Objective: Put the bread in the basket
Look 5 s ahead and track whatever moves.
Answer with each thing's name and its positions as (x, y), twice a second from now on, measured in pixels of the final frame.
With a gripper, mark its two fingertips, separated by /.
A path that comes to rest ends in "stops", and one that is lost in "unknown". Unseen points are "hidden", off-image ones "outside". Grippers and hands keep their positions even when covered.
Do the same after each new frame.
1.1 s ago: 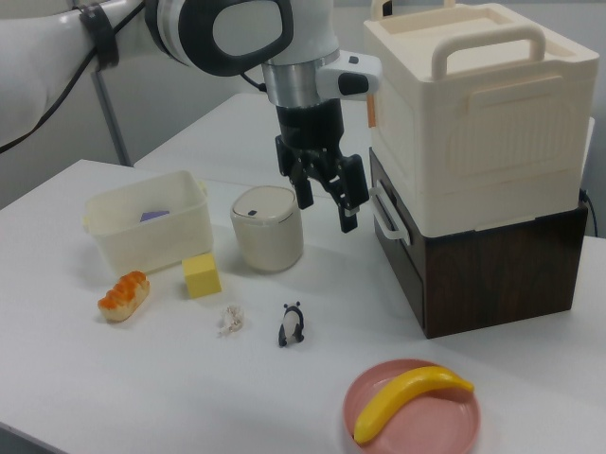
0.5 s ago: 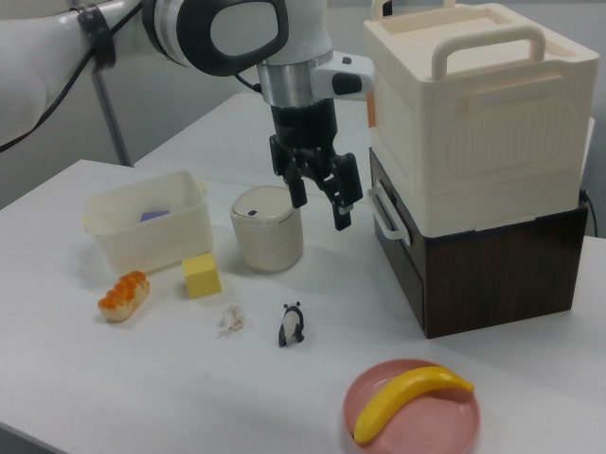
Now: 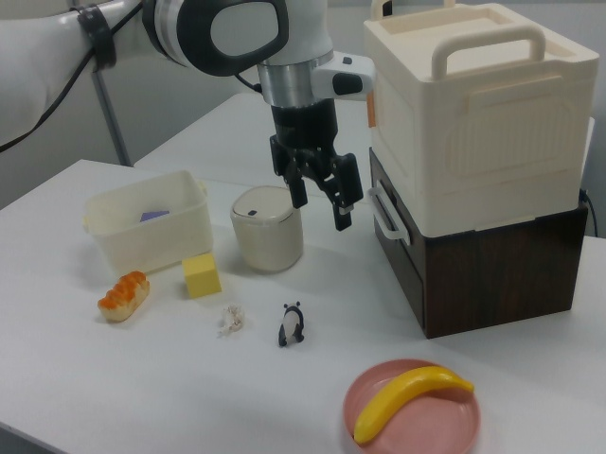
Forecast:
orange-topped bread roll: (124, 296) (124, 296) (124, 296) (124, 296) (124, 296) (124, 296) (121, 294) (113, 289) (108, 248) (113, 204) (118, 197)
gripper: (343, 226)/(303, 206) (343, 226)/(303, 206) (327, 227)/(286, 210) (297, 221)/(255, 209) (180, 232)/(136, 223) (151, 255)/(114, 248) (134, 296)/(98, 291) (129, 312)/(111, 311) (116, 274)/(111, 274) (127, 210)/(121, 207) (132, 218)/(124, 203)

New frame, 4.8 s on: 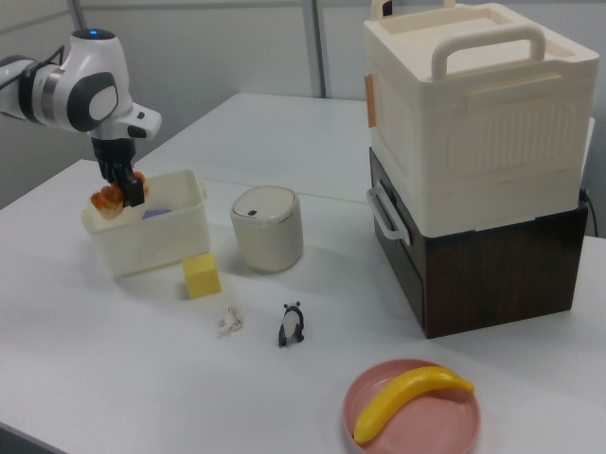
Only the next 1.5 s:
gripper: (129, 210)/(123, 204) (135, 219)/(125, 196) (133, 218)/(110, 201) (202, 215)/(170, 204)

